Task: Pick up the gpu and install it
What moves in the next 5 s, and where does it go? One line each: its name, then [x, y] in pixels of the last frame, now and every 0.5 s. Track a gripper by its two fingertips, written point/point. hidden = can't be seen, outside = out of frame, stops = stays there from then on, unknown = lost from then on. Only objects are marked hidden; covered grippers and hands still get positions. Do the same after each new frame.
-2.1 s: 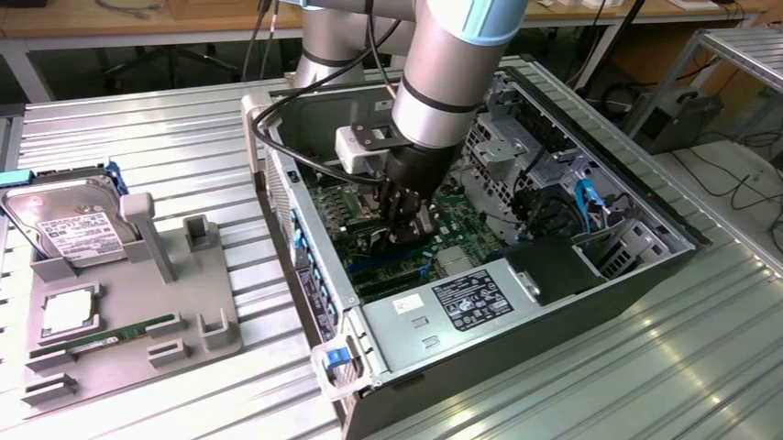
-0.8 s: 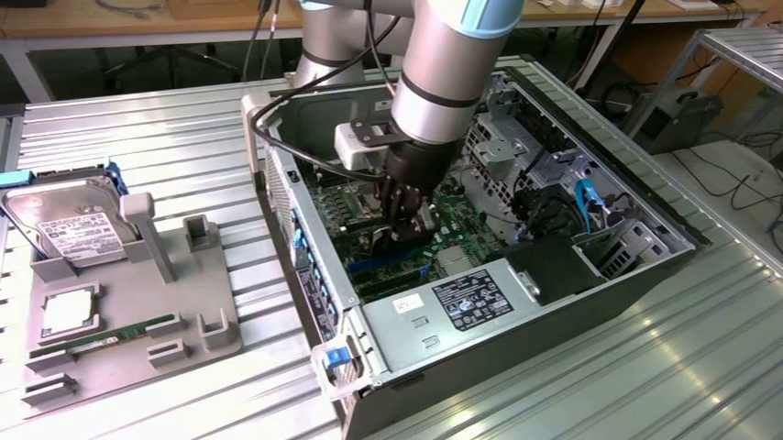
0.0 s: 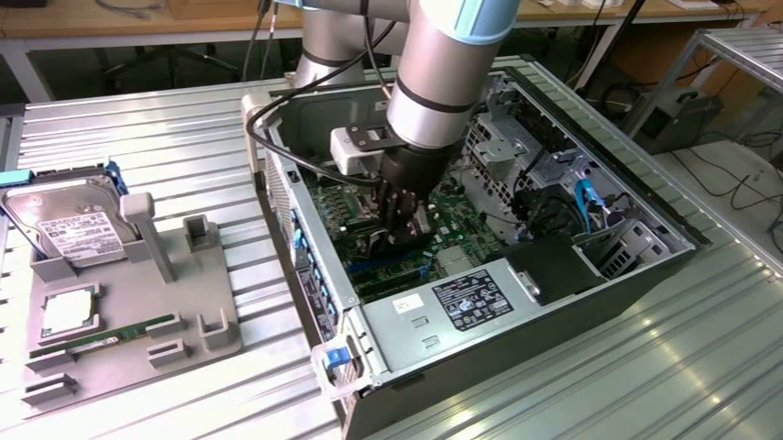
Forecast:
gripper: [381, 238]/[386, 248] [380, 239]/[385, 249] [380, 240]/[384, 250] [380, 232]/[387, 247] [381, 222]/[388, 236] [382, 227]/[383, 228] [380, 229]/[380, 229] stops

